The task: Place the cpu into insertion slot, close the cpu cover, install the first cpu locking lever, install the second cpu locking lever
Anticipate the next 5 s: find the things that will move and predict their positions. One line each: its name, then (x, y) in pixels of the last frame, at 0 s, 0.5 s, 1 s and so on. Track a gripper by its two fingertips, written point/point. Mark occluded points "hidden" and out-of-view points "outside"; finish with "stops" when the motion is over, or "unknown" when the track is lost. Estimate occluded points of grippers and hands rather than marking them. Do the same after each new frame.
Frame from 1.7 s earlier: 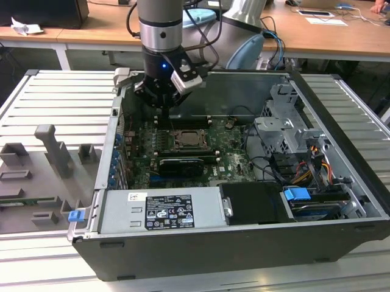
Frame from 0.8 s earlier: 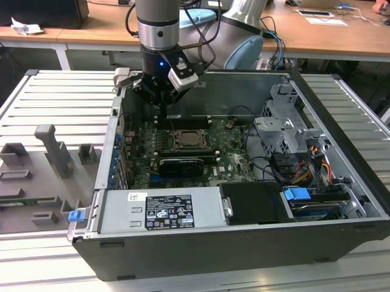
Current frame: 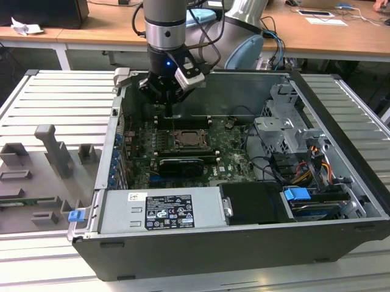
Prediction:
metal cpu locking lever: (174, 123) (180, 124) (186, 125) (186, 125) (186, 125) (186, 125) (186, 125) (187, 126) stops
gripper: (169, 118)/(169, 118) (177, 118)/(177, 118) (179, 117)/(179, 117) (186, 121)/(186, 121) (186, 122)/(186, 122) (187, 122)/(186, 122) (189, 122)/(188, 123) (191, 124)/(191, 124) (194, 125)/(193, 125) stops

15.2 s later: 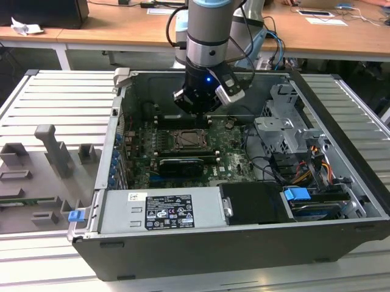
gripper: (199, 125)/(199, 125) (199, 128)/(199, 128) (199, 132)/(199, 132) (199, 134)/(199, 134) (200, 138)/(200, 138) (200, 143)/(200, 143) (191, 144)/(191, 144) (189, 147)/(189, 147) (188, 146)/(188, 146) (186, 147)/(186, 147) (185, 148)/(184, 148)

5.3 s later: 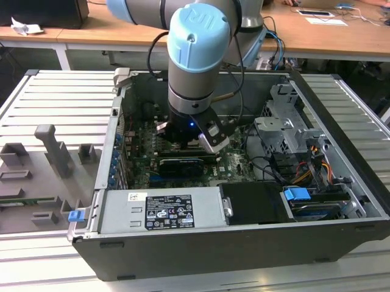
gripper: (185, 149)/(184, 149) (182, 149)/(182, 149) (178, 151)/(178, 151) (177, 151)/(176, 151) stops

